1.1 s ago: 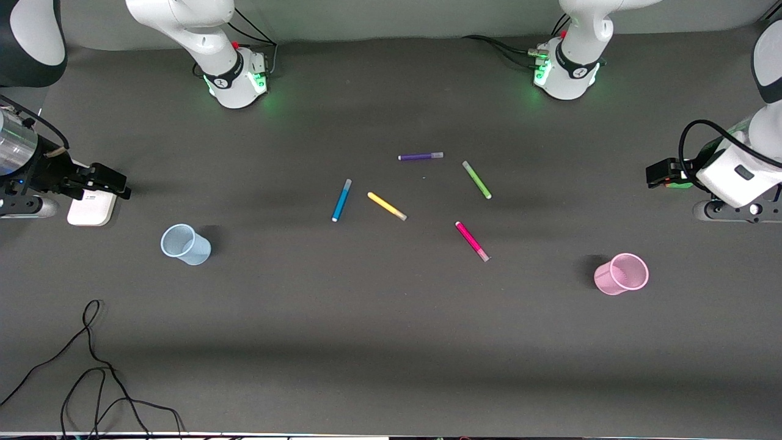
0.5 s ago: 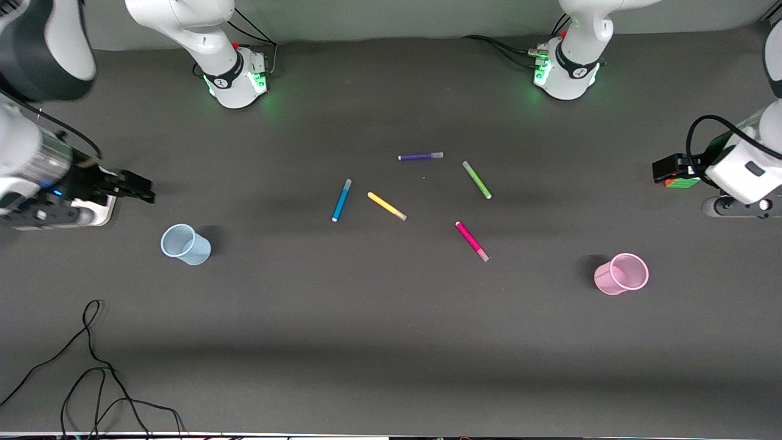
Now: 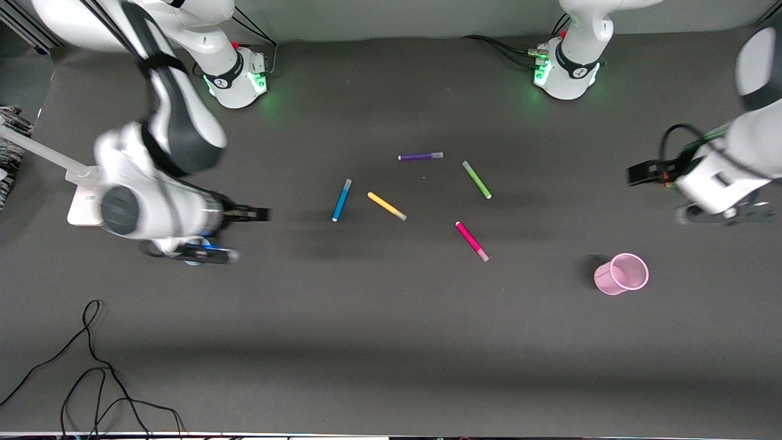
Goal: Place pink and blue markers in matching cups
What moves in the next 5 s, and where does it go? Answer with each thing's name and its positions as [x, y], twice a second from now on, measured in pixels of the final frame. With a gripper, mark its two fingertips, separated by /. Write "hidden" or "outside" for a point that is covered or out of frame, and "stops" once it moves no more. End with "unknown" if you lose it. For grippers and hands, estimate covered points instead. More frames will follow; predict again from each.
blue marker: [342, 200] [342, 200] [342, 200] [342, 200] [343, 201] [349, 202] [345, 205] [296, 214] [211, 242] [182, 248] [170, 247]
pink marker: [472, 241] [472, 241] [472, 241] [472, 241] [472, 241] [472, 241] [474, 242] [525, 229] [624, 234] [630, 245] [629, 249]
robot's left gripper: [632, 182]/[681, 181] [524, 230]/[562, 217] [477, 248]/[506, 229] [469, 254]/[495, 233] [456, 247]/[480, 228] [455, 238]/[469, 227] [462, 235]/[466, 231] [514, 225]/[519, 220] [614, 224]/[620, 220] [625, 238]/[628, 234] [621, 241]/[623, 237]
robot's right gripper: [230, 211]/[265, 214] [292, 218]/[321, 229] [320, 214]/[348, 228] [329, 212]/[350, 222] [333, 213]/[346, 220] [336, 216]/[341, 218] [332, 218]/[337, 221] [279, 231]/[285, 232] [193, 263]/[200, 263] [147, 266]/[154, 264] [153, 254]/[160, 253]

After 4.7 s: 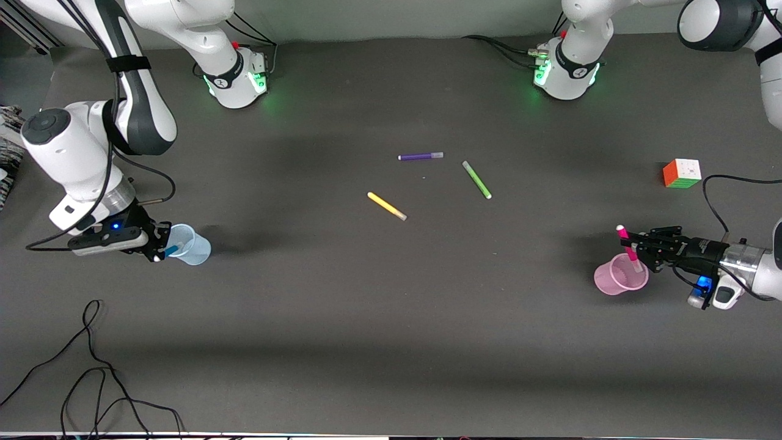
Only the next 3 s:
pink marker: [629, 249] [628, 249] [626, 257] [623, 264] stops
robot's left gripper: [621, 241]/[624, 236] [620, 242]/[622, 237] [617, 242]/[622, 235] [614, 244]/[623, 232] [618, 248]/[644, 230] [633, 209]/[678, 195] [651, 147]/[702, 130]
robot's right gripper: [154, 259]/[161, 258] [149, 251]/[157, 250] [144, 252]/[161, 249] [131, 249]/[170, 242] [110, 233]/[151, 222] [77, 194]/[123, 184] [88, 194]/[135, 186]

